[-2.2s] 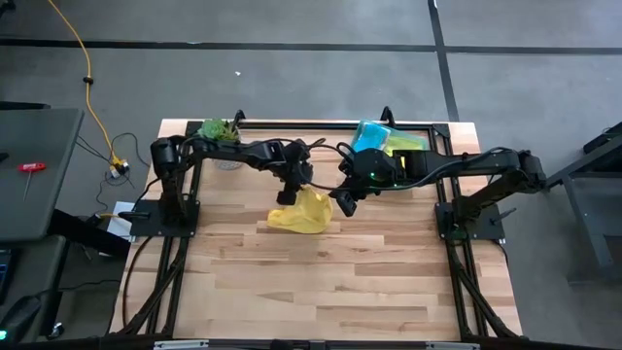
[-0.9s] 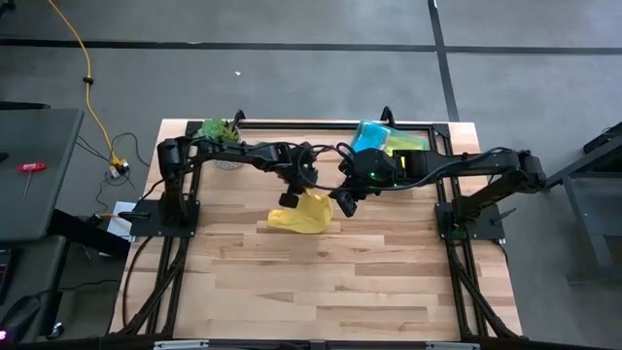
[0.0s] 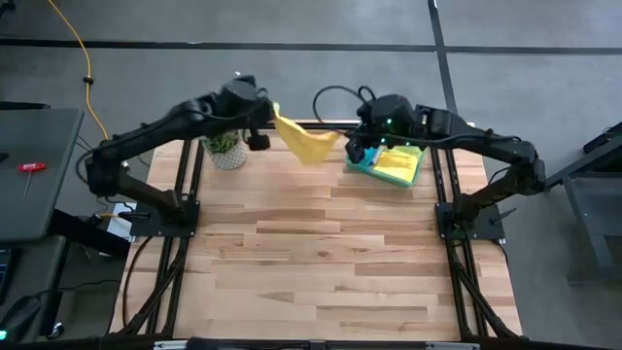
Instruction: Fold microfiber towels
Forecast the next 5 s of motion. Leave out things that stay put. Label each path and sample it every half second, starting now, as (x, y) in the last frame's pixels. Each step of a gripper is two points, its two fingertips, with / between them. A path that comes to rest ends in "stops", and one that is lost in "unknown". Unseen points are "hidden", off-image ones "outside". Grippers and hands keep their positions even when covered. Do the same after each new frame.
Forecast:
yellow microfiber towel: (306, 141) (292, 168) (281, 191) (274, 205) (274, 205) (274, 205) (280, 204) (296, 186) (300, 157) (267, 177) (290, 210)
robot's left gripper: (273, 111)/(273, 111) (257, 160)/(257, 160) (264, 236)/(264, 236) (265, 243)/(265, 243) (265, 241)/(265, 241) (266, 239)/(266, 239) (258, 230)/(258, 230) (262, 173)/(262, 173) (248, 132)/(248, 132) (262, 201)/(262, 201) (310, 209)/(310, 209)
robot's right gripper: (344, 137)/(344, 137) (352, 177)/(352, 176) (335, 221)/(335, 221) (310, 207)/(314, 201) (304, 204)/(306, 193) (305, 206)/(306, 201) (317, 207)/(317, 207) (333, 165)/(333, 165) (353, 150)/(353, 150) (345, 196)/(345, 196) (364, 192)/(364, 192)

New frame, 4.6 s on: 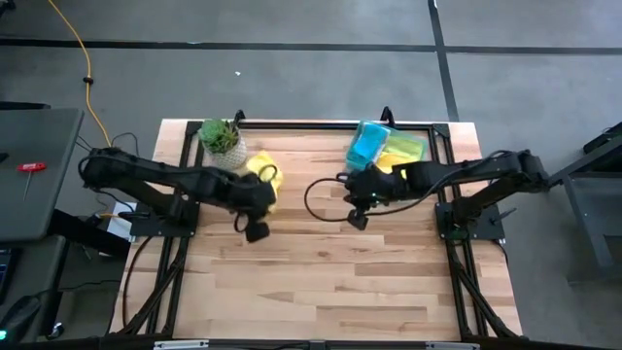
yellow microfiber towel: (260, 181) (297, 218) (303, 221) (301, 223) (300, 224) (297, 223) (296, 223) (296, 223) (299, 217) (308, 190) (311, 186)
robot's left gripper: (269, 210)/(269, 210) (319, 208)/(319, 208) (290, 214)/(290, 214) (275, 219)/(275, 219) (281, 225)/(281, 225) (274, 227)/(274, 227) (277, 227)/(277, 227) (278, 228)/(278, 228) (276, 218)/(276, 218) (269, 157)/(269, 157) (264, 157)/(264, 157)
robot's right gripper: (345, 199)/(345, 199) (370, 194)/(370, 194) (370, 207)/(371, 202) (343, 222)/(346, 212) (334, 239)/(338, 231) (331, 225)/(337, 218) (326, 227)/(332, 220) (322, 217)/(327, 213) (330, 217)/(330, 217) (357, 167)/(357, 167) (359, 169)/(359, 169)

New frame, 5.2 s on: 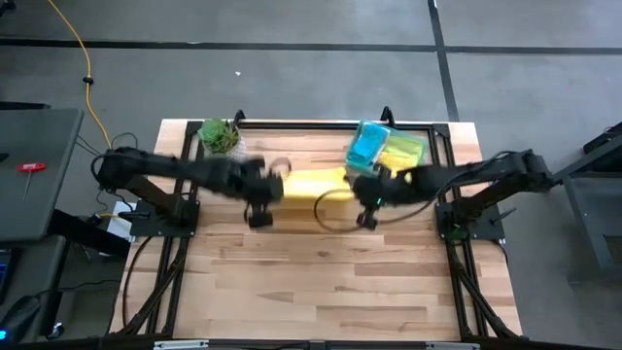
yellow microfiber towel: (313, 185) (305, 231) (305, 231) (306, 228) (306, 225) stops
robot's left gripper: (270, 192)/(270, 192) (264, 265)/(264, 265) (269, 251)/(269, 251) (263, 230)/(263, 230) (265, 216)/(265, 216) (269, 209)/(269, 209) (270, 199)/(270, 201) (258, 189)/(259, 199) (257, 224)/(254, 235) (258, 229)/(255, 239) (259, 231)/(256, 239)
robot's right gripper: (356, 196)/(356, 196) (346, 266)/(346, 266) (345, 241)/(345, 241) (344, 227)/(344, 227) (344, 219)/(344, 219) (345, 211)/(345, 211) (345, 208)/(346, 207) (345, 200)/(353, 193) (350, 222)/(355, 212) (346, 225)/(351, 216) (341, 251)/(341, 240)

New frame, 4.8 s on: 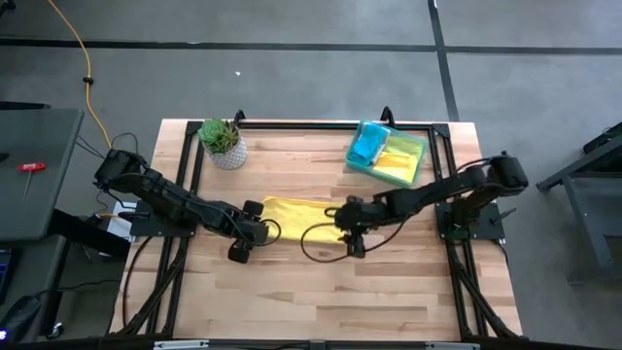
yellow microfiber towel: (304, 220) (305, 222) (303, 224) (299, 234) (301, 227) (303, 230) (304, 227) (305, 224) (306, 221) (306, 218) (306, 216)
robot's left gripper: (259, 230)/(256, 239) (258, 233)/(256, 238) (257, 241)/(257, 242) (251, 250)/(251, 250) (256, 234)/(256, 234) (261, 248)/(261, 248) (265, 232)/(265, 232) (262, 226)/(262, 226) (262, 223)/(263, 224) (263, 219)/(263, 220) (262, 211)/(265, 215)
robot's right gripper: (338, 239)/(338, 228) (343, 253)/(343, 243) (344, 247)/(344, 246) (345, 247)/(345, 247) (344, 230)/(344, 230) (348, 228)/(348, 228) (347, 220)/(347, 220) (350, 211)/(350, 211) (349, 208)/(349, 208) (349, 206)/(349, 206) (346, 206)/(352, 203)

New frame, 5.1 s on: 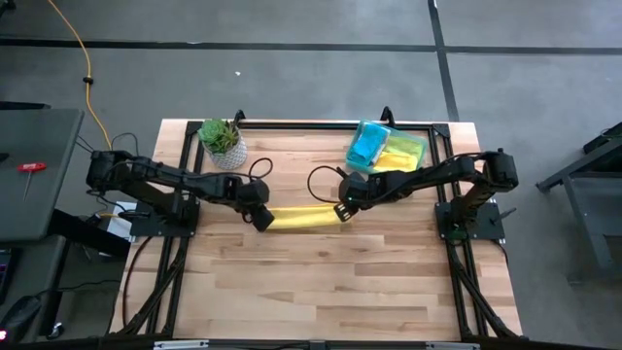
yellow microfiber towel: (306, 216) (306, 216) (306, 216) (306, 216) (307, 216) (309, 216) (317, 218) (326, 220) (335, 222) (329, 223) (322, 223)
robot's left gripper: (261, 209)/(265, 213) (258, 194)/(264, 204) (277, 215)/(279, 223) (282, 214)/(282, 214) (282, 217)/(282, 217) (281, 221)/(281, 221) (279, 224)/(279, 224) (292, 227)/(292, 227) (316, 228)/(316, 228) (316, 224)/(316, 224) (315, 220)/(315, 220)
robot's right gripper: (345, 205)/(352, 200) (356, 196)/(365, 190) (359, 204)/(366, 196) (358, 220)/(362, 219) (349, 221)/(358, 220) (335, 217)/(347, 217) (341, 216)/(345, 216) (359, 219)/(359, 219) (372, 222)/(372, 222) (357, 221)/(357, 221) (340, 222)/(340, 222)

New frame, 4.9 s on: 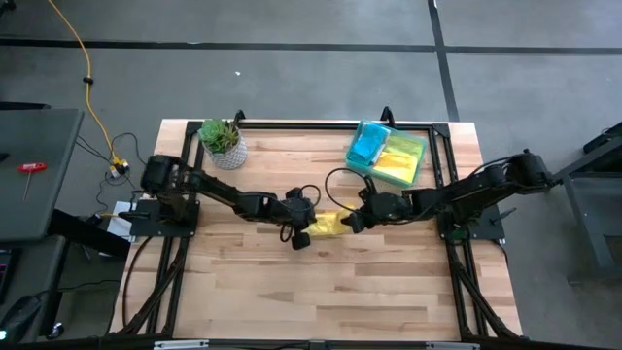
yellow microfiber towel: (323, 223) (317, 223) (312, 224) (307, 224) (306, 224) (307, 224) (308, 225) (309, 225) (309, 225) (309, 225) (334, 214)
robot's left gripper: (317, 222)/(317, 222) (283, 215)/(283, 215) (280, 225)/(280, 225) (283, 226)/(283, 226) (284, 226)/(284, 226) (285, 226)/(285, 226) (285, 220)/(285, 220) (283, 219)/(283, 219) (285, 226)/(285, 226) (288, 229)/(288, 229) (287, 224)/(287, 224)
robot's right gripper: (342, 221)/(342, 221) (335, 224)/(335, 224) (326, 227)/(326, 227) (306, 234)/(306, 234) (304, 227)/(305, 227) (300, 231)/(306, 226) (322, 222)/(329, 212) (339, 222)/(348, 222) (328, 231)/(338, 231) (321, 228)/(330, 229) (327, 227)/(328, 227)

